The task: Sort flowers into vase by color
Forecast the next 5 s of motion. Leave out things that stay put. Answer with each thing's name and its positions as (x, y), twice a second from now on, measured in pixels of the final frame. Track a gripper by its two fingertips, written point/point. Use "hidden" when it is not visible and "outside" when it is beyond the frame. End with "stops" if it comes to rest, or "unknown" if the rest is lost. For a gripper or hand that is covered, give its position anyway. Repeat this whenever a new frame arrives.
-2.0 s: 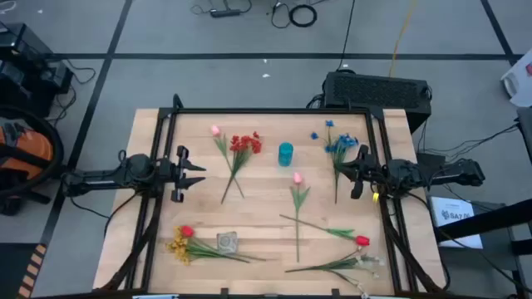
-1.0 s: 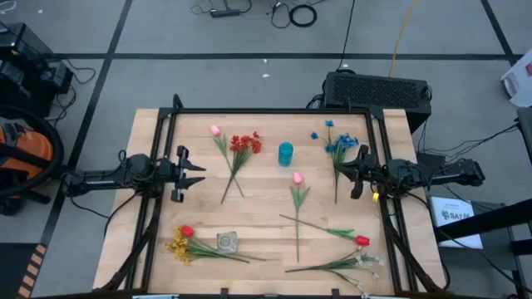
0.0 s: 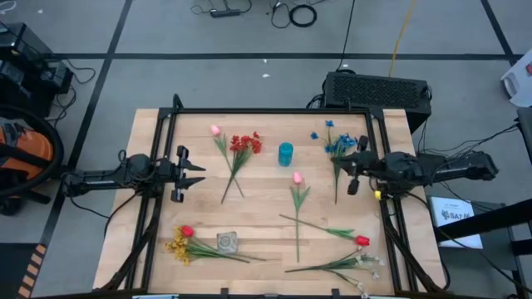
pink tulip: (298, 205) (298, 205) (298, 205) (297, 206) (297, 207) (304, 200) (312, 144) (308, 126) (300, 116) (293, 107) (286, 118)
robot's right gripper: (329, 159)/(329, 159) (315, 155)/(315, 155) (304, 170)/(305, 169) (298, 190)/(305, 188) (294, 194)/(298, 193) (299, 184)/(299, 184) (313, 129)/(313, 129) (303, 89)/(303, 89) (292, 90)/(292, 90) (291, 97)/(291, 97) (282, 113)/(282, 113)

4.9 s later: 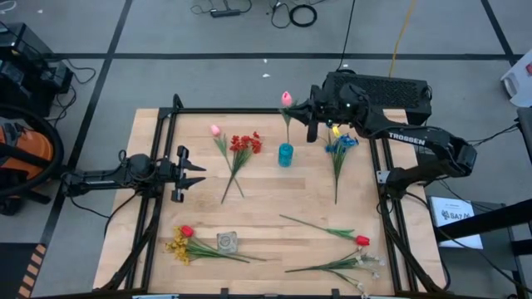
pink tulip: (288, 115) (282, 126) (293, 122) (288, 122) (284, 123) stops
robot's left gripper: (206, 171)/(205, 179) (206, 171)/(205, 179) (206, 171)/(205, 179) (206, 171)/(205, 179) (207, 170)/(205, 176) (207, 169)/(205, 175) (208, 156)/(210, 161) (232, 147)/(236, 152) (236, 150)/(242, 153) (233, 152)/(239, 155) (236, 155)/(242, 158)
robot's right gripper: (284, 111)/(284, 111) (280, 117)/(281, 114) (294, 115)/(295, 112) (292, 127)/(294, 125) (309, 118)/(310, 117) (327, 155)/(328, 155) (333, 166)/(333, 166) (334, 170)/(334, 170) (339, 170)/(339, 170) (336, 169)/(336, 169) (330, 168)/(330, 168)

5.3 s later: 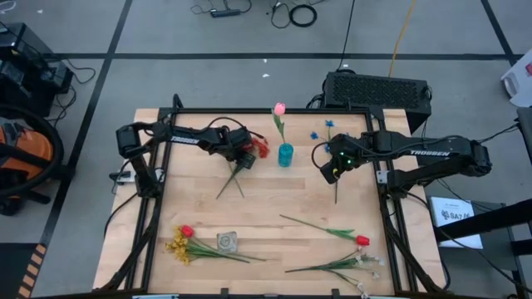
red flower bunch: (246, 159) (237, 142) (227, 126) (229, 139) (235, 164) (217, 192) (218, 205) (223, 211) (226, 216) (229, 226) (231, 234)
robot's left gripper: (238, 157)/(243, 160) (244, 155)/(245, 155) (223, 131)/(223, 131) (226, 139)/(226, 139) (237, 173)/(237, 174) (225, 191)/(225, 192) (228, 208)/(228, 208) (229, 214)/(229, 214) (229, 213)/(229, 214) (230, 224)/(229, 227) (231, 226)/(231, 229)

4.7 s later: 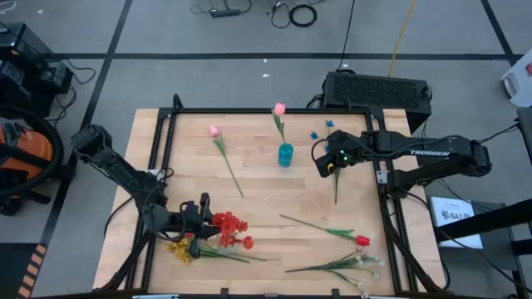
red flower bunch: (230, 232) (231, 235) (231, 237) (229, 237) (231, 242) (235, 247) stops
robot's left gripper: (231, 226)/(231, 229) (231, 228)/(230, 232) (232, 226)/(229, 239) (228, 221)/(225, 235) (217, 219)/(215, 231) (205, 202)/(206, 211) (206, 190)/(208, 198) stops
robot's right gripper: (323, 162)/(323, 162) (323, 162)/(323, 162) (323, 162)/(323, 162) (323, 162)/(323, 162) (323, 162)/(323, 162) (326, 174)/(326, 174) (330, 203)/(330, 203) (336, 224)/(336, 224) (336, 235)/(338, 235) (331, 232)/(337, 232) (330, 233)/(335, 228)

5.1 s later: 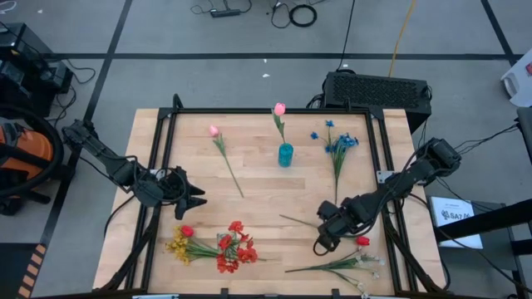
red tulip: (335, 232) (335, 232) (335, 228) (328, 208) (320, 199) (315, 203) (310, 206) (310, 206) (309, 203) (304, 184) (302, 179)
robot's right gripper: (329, 231)/(333, 226) (329, 235)/(331, 228) (333, 227)/(333, 227) (330, 203)/(330, 202) (316, 202)/(314, 201) (318, 201)/(312, 199) (313, 199)/(318, 195) (309, 205)/(315, 205) (308, 209)/(313, 209) (303, 192)/(303, 192) (305, 186)/(305, 186)

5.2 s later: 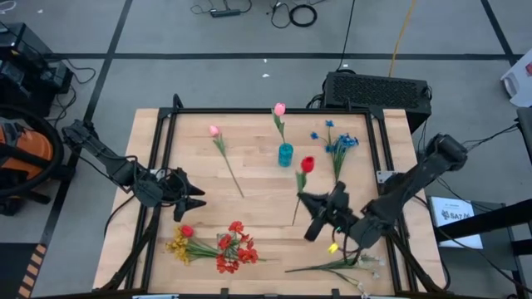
red flower bunch: (235, 248) (235, 248) (235, 248) (231, 245) (228, 243) (226, 244) (225, 247) (224, 248) (221, 248) (223, 246) (230, 243)
red tulip: (302, 181) (273, 194) (271, 221) (260, 232) (249, 243) (240, 240) (232, 234) (225, 229) (225, 227) (233, 227) (247, 226)
robot's right gripper: (298, 193)/(298, 193) (266, 204)/(266, 204) (268, 232)/(268, 232) (260, 257)/(260, 257) (237, 248)/(237, 248) (227, 234)/(227, 234) (225, 232)/(225, 232) (225, 234)/(225, 234) (225, 234)/(225, 231) (230, 234)/(230, 226) (234, 233)/(234, 226)

